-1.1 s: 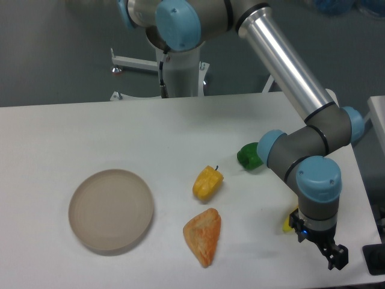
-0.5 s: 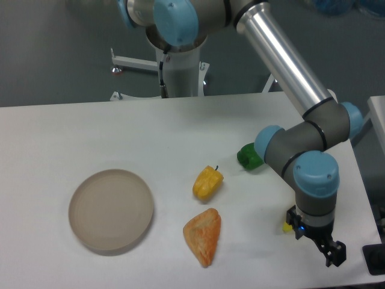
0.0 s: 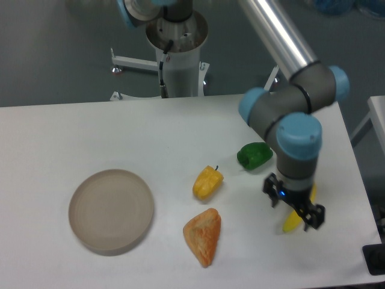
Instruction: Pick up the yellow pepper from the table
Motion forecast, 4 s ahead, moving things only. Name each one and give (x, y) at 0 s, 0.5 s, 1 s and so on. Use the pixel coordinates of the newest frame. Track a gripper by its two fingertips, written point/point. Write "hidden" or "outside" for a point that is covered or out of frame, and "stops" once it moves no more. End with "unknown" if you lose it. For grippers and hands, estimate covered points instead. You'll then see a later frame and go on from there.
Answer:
yellow pepper: (208, 183) (208, 183) (208, 183) (208, 183) (208, 183) (206, 183) (218, 187) (239, 193) (259, 200)
gripper: (311, 228)/(282, 206) (262, 195)/(232, 178) (232, 178)/(206, 160) (221, 181)/(197, 164) (221, 182)/(197, 164) (215, 182)/(200, 171) (219, 184)/(208, 176) (251, 195)/(241, 185) (273, 201)/(263, 190)

